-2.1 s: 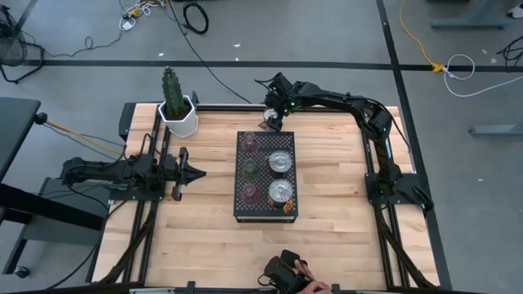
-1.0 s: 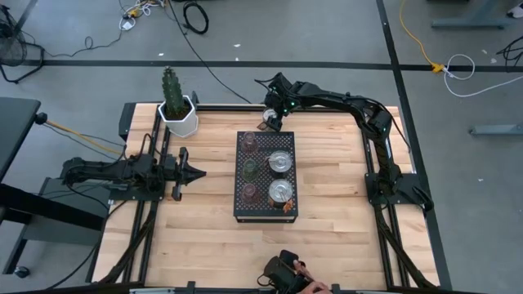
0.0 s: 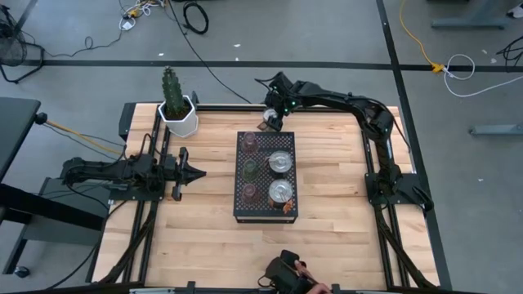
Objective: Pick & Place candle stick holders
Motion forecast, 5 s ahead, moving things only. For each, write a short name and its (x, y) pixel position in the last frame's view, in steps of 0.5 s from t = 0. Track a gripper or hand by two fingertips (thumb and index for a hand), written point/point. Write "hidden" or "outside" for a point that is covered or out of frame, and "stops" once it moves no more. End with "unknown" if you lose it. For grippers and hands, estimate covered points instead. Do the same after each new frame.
glass candlestick holder: (270, 119) (270, 113) (273, 104) (279, 96) (282, 95) (280, 101) (277, 109) (278, 114) (279, 119) (283, 123) (292, 130)
human hand: (305, 292)/(296, 262) (312, 292)/(300, 262) (316, 292)/(308, 263) (322, 292)/(321, 270) (328, 292)/(327, 275) (322, 292)/(323, 282) (317, 292)/(319, 291) outside outside outside outside
robot's right gripper: (267, 123)/(272, 109) (267, 117)/(273, 102) (270, 108)/(276, 92) (277, 100)/(285, 83) (281, 98)/(289, 81) (278, 105)/(284, 87) (275, 113)/(281, 95) (275, 117)/(280, 98) (277, 125)/(281, 105) (280, 129)/(283, 109) (295, 139)/(296, 119)

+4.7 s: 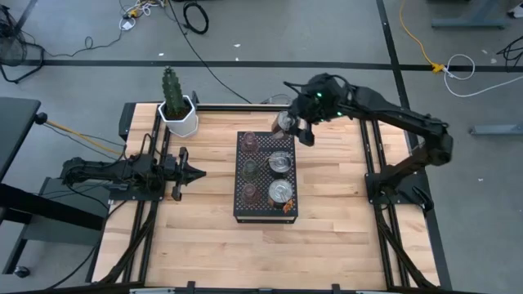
glass candlestick holder: (284, 124) (297, 133) (292, 133) (285, 132) (283, 134) (281, 137) stops
robot's right gripper: (284, 131)/(286, 110) (298, 140)/(300, 119) (292, 138)/(293, 117) (283, 137)/(285, 117) (281, 140)/(283, 121) (279, 142)/(280, 124) (278, 142)/(280, 124) (277, 142)/(279, 122) (279, 144)/(280, 124) (282, 140)/(283, 120) (281, 138)/(282, 117)

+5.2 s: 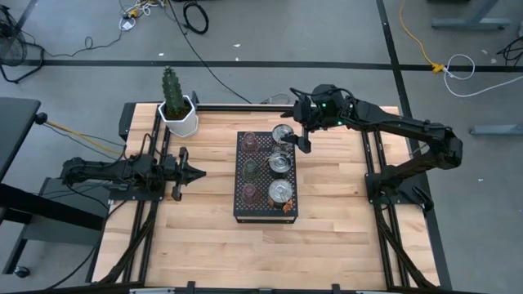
robot's right gripper: (280, 139)/(281, 117) (275, 145)/(275, 122) (274, 140)/(276, 126) (286, 153)/(286, 144) (311, 167)/(311, 164) (319, 170)/(319, 169) (324, 172)/(324, 172) (327, 173)/(327, 173) (330, 173)/(330, 173) stops

